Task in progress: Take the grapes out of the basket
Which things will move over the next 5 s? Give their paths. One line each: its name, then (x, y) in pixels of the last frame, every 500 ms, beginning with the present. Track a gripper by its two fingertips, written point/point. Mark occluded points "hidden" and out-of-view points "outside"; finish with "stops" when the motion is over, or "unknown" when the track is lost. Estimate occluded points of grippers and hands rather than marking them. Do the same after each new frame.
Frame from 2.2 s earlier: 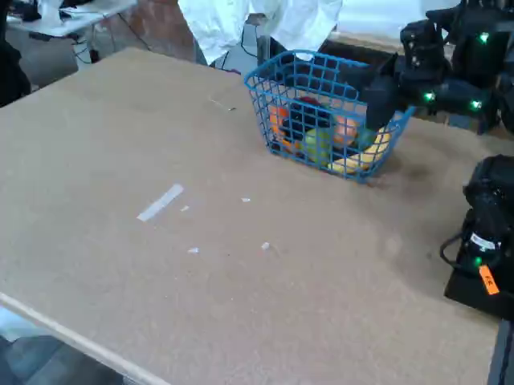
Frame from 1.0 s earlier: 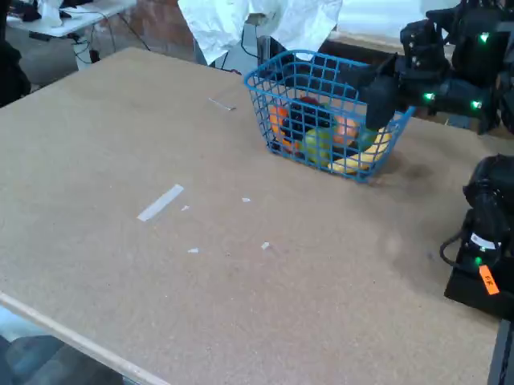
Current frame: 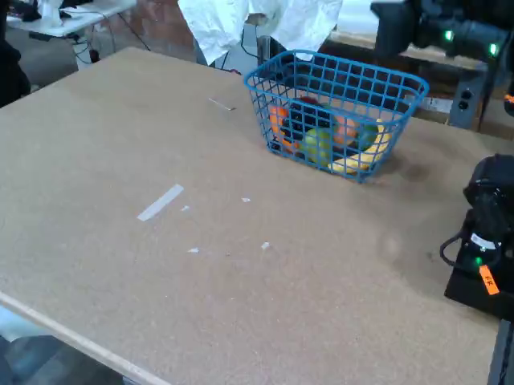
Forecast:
bunch of dark grapes: (305, 120) (305, 120) (305, 120) (305, 120) (305, 120) (305, 120) (305, 120) (302, 124) (299, 126) stops
gripper: (368, 10)/(368, 10) outside outside (341, 25)/(342, 23) (309, 46)/(329, 25) (316, 70)/(330, 41) (304, 84)/(314, 56) (303, 107)/(314, 82) (299, 116)/(311, 93) (290, 104)/(303, 83) (292, 97)/(299, 73)

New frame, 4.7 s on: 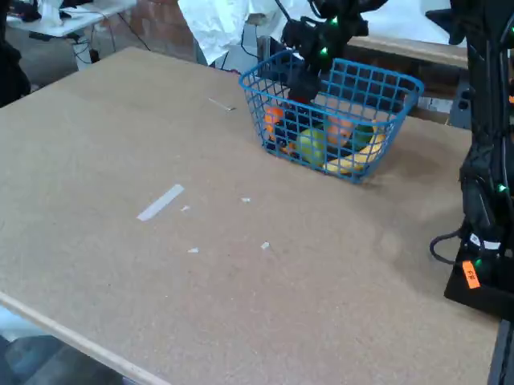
blue plastic basket: (327, 115) (327, 115) (327, 115) (324, 113) (322, 112) (320, 111) stops
yellow banana: (360, 156) (360, 156) (360, 156) (356, 154) (352, 153) (349, 152) stops
light green fruit: (312, 145) (312, 145) (312, 145) (310, 144) (307, 143) (305, 142) stops
peach-coloured fruit: (338, 130) (338, 130) (338, 130) (336, 129) (333, 128) (331, 127) (330, 127) stops
dark red fruit: (300, 109) (300, 109) (297, 108) (295, 106) (294, 103) stops
dark green fruit: (360, 136) (360, 136) (360, 136) (356, 136) (353, 135) (350, 134) stops
gripper: (290, 97)/(300, 75) (295, 111)/(301, 87) (297, 122)/(302, 99) (297, 124)/(303, 106) (295, 134)/(301, 119) (292, 112)/(296, 104) (290, 67)/(290, 67) (285, 61)/(287, 59) (284, 74)/(298, 54) (290, 109)/(301, 90) (291, 113)/(300, 93)

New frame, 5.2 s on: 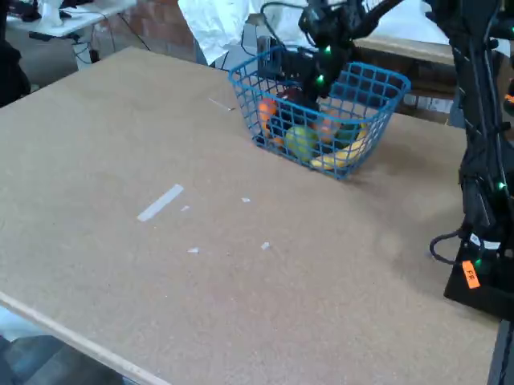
bunch of dark grapes: (292, 119) (288, 120) (285, 95) (282, 71) (273, 25) (261, 21) (247, 28) (258, 77) (288, 148) (305, 201) (295, 207)
gripper: (291, 123)/(300, 104) (289, 125)/(297, 109) (288, 108)/(291, 104) (283, 64)/(286, 59) (276, 14)/(280, 10) (244, 3)/outside (238, 11)/(240, 7) (257, 57)/(257, 54) (284, 135)/(284, 131) (308, 195)/(309, 191) (295, 195)/(295, 191)

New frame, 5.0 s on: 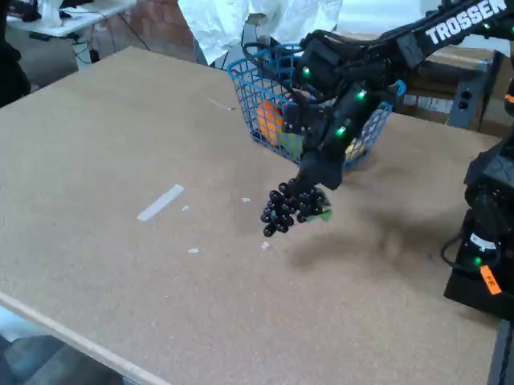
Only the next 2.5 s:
bunch of dark grapes: (295, 207) (287, 226) (274, 234) stops
gripper: (295, 195)/(295, 191) (285, 213)/(286, 209) (273, 217)/(279, 205) stops

